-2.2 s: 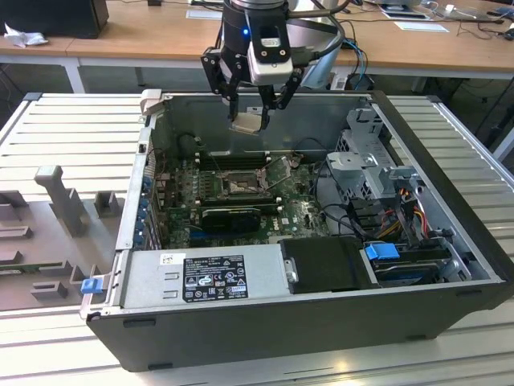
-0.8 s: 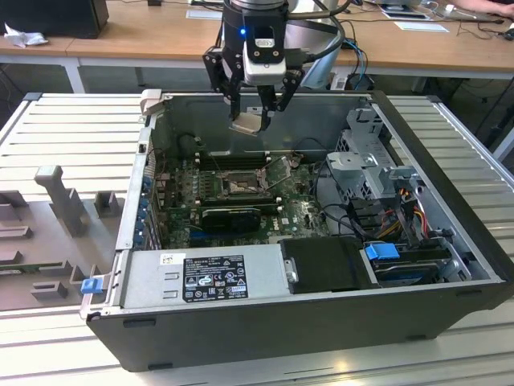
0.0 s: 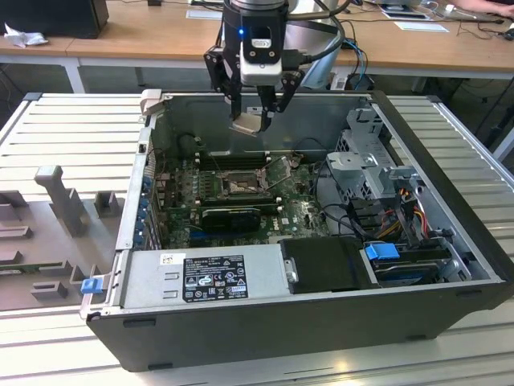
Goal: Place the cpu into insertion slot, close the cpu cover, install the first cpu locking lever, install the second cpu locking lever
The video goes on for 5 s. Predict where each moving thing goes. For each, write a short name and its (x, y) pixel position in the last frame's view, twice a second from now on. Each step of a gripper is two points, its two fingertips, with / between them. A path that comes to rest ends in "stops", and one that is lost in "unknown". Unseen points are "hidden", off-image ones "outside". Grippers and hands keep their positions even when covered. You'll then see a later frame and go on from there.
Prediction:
gripper: (263, 128)/(238, 120) (263, 131)/(238, 122) (263, 132)/(239, 123) (263, 132)/(239, 123) (263, 133)/(240, 123) (263, 133)/(240, 123) (263, 133)/(240, 123) (263, 135)/(242, 123) (263, 137)/(242, 125) stops

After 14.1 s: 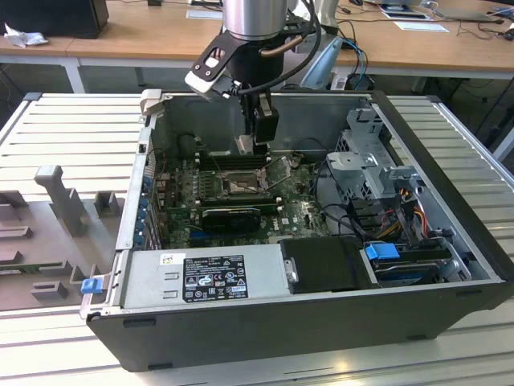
square silver CPU: (250, 144) (250, 145) (249, 147) (249, 148) (249, 149) (249, 151) (249, 152) (249, 153) (249, 154) (248, 156) (248, 159)
gripper: (259, 153)/(252, 137) (259, 156)/(252, 139) (258, 157)/(252, 140) (258, 158)/(252, 141) (258, 160)/(252, 142) (258, 160)/(252, 143) (258, 162)/(252, 145) (258, 163)/(252, 146) (257, 164)/(252, 146) (256, 166)/(253, 149) (255, 169)/(252, 152)

